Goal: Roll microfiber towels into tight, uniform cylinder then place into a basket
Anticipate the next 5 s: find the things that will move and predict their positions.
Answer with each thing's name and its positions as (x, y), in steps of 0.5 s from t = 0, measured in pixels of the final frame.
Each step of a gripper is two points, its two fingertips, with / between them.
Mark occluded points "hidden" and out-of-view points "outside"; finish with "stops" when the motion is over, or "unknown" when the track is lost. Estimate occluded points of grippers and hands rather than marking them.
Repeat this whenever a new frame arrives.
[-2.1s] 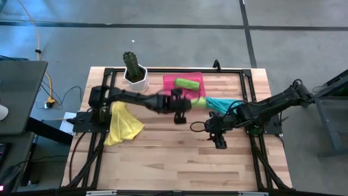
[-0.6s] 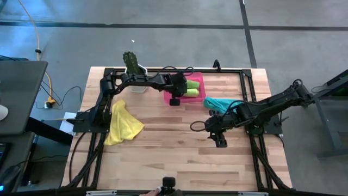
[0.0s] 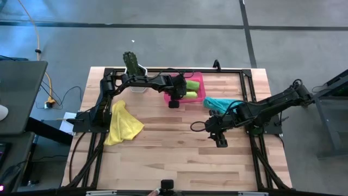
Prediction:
teal microfiber towel: (225, 108) (225, 108) (225, 108) (225, 108) (225, 108) (221, 110) (217, 113) (208, 124) (207, 124) (207, 124) (192, 129)
robot's left gripper: (180, 94)/(179, 97) (177, 92)/(178, 97) (176, 92)/(177, 98) (166, 113)/(166, 119) (168, 122)/(170, 129) (176, 121)/(179, 128) (178, 113)/(182, 119) (178, 115)/(181, 121) (176, 128)/(176, 135) (168, 127)/(167, 133) (157, 124)/(156, 130)
robot's right gripper: (208, 138)/(206, 129) (209, 138)/(207, 130) (218, 132)/(216, 124) (217, 113)/(218, 106) (221, 108)/(224, 102) (220, 106)/(226, 102) (217, 111)/(222, 107) (203, 123)/(207, 119) (193, 125)/(196, 120) (206, 126)/(210, 120) (192, 132)/(195, 126)

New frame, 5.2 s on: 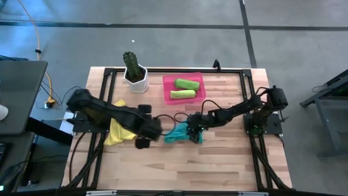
robot's left gripper: (149, 123)/(149, 130) (130, 104)/(133, 111) (148, 124)/(149, 129) (159, 120)/(161, 126) (165, 128)/(167, 133) stops
robot's right gripper: (186, 134)/(187, 128) (183, 135)/(183, 128) (192, 135)/(193, 128) (198, 131)/(199, 124) (200, 134)/(198, 127) (195, 133)/(195, 126) (195, 132)/(195, 125) (195, 131)/(195, 124) (195, 129)/(195, 122) (196, 128)/(197, 121) (194, 126)/(195, 119)

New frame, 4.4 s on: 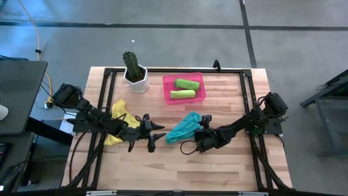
teal microfiber towel: (186, 129) (186, 129) (186, 128) (186, 128) (184, 130) (182, 130) (182, 128) (182, 126) (182, 126) (182, 122) (179, 120)
robot's left gripper: (165, 128)/(167, 134) (165, 128)/(167, 134) (165, 130)/(166, 135) (165, 131)/(166, 136) (166, 133)/(166, 139) (166, 131)/(167, 137) (171, 130)/(173, 138) (173, 121)/(177, 128) (169, 119)/(174, 126) (166, 125)/(169, 129) (169, 131)/(169, 131)
robot's right gripper: (197, 129)/(197, 122) (194, 126)/(196, 119) (194, 127)/(195, 120) (195, 125)/(195, 122) (193, 129)/(193, 129) (184, 125)/(184, 125) (181, 114)/(181, 114) (180, 105)/(180, 105) (180, 106)/(180, 106) (179, 105)/(179, 105) (184, 105)/(184, 105)

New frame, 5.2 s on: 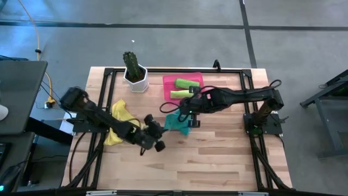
teal microfiber towel: (177, 121) (171, 119) (167, 119) (164, 119) (162, 121) (167, 122) (173, 125) (178, 126) (180, 125) (179, 128) (181, 131)
robot's left gripper: (168, 129)/(168, 129) (153, 123)/(153, 123) (142, 129)/(142, 129) (136, 115)/(136, 115) (136, 121)/(136, 121) (142, 119)/(142, 119) (143, 120)/(142, 123) (158, 120)/(158, 124) (178, 114)/(179, 120) (179, 119)/(179, 125) (179, 133)/(178, 138)
robot's right gripper: (185, 106)/(185, 106) (188, 115)/(188, 115) (188, 112)/(188, 112) (187, 114)/(187, 114) (190, 117)/(190, 117) (190, 113)/(190, 113) (190, 114)/(190, 114) (190, 115)/(190, 115) (186, 116)/(186, 116) (185, 118)/(185, 118) (183, 114)/(183, 114)

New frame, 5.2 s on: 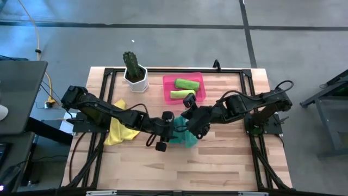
teal microfiber towel: (182, 132) (179, 124) (175, 114) (178, 113) (177, 112) (176, 117) (177, 125) (173, 126) (176, 117) (176, 101) (175, 108)
robot's left gripper: (179, 132)/(178, 137) (181, 132)/(181, 137) (180, 125)/(181, 130) (178, 114)/(180, 119) (181, 123)/(182, 126) (177, 128)/(177, 128) (157, 123)/(157, 123) (148, 117)/(148, 117) (150, 104)/(150, 104) (149, 85)/(149, 85) (149, 88)/(149, 88)
robot's right gripper: (182, 114)/(182, 114) (181, 104)/(181, 104) (180, 94)/(180, 94) (178, 97)/(178, 97) (178, 97)/(178, 97) (184, 100)/(184, 100) (193, 112)/(193, 112) (196, 122)/(196, 122) (201, 112)/(201, 112) (203, 89)/(203, 89) (200, 91)/(200, 91)

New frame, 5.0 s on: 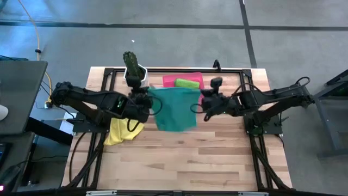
teal microfiber towel: (175, 108) (176, 119) (176, 112) (175, 107) (175, 127) (176, 142) (176, 143) (176, 140) stops
robot's left gripper: (149, 88)/(149, 88) (153, 103)/(153, 103) (153, 102)/(153, 102) (152, 95)/(152, 95) (150, 136)/(150, 136) (154, 162)/(154, 162) (151, 149)/(151, 149) (156, 135)/(156, 135) (152, 130)/(152, 130) stops
robot's right gripper: (200, 91)/(200, 91) (194, 109)/(194, 109) (195, 104)/(195, 104) (197, 97)/(197, 97) (198, 136)/(198, 136) (198, 154)/(198, 154) (197, 146)/(197, 146) (196, 133)/(196, 133) (195, 131)/(195, 131) (195, 130)/(195, 129) (194, 134)/(194, 129)

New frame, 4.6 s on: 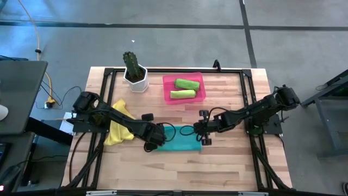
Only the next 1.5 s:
robot's left gripper: (154, 130)/(154, 131) (154, 127)/(155, 130) (159, 135)/(160, 139) (162, 148)/(162, 152)
robot's right gripper: (195, 130)/(195, 127) (195, 134)/(194, 129) (196, 135)/(195, 131) (195, 142)/(194, 138)

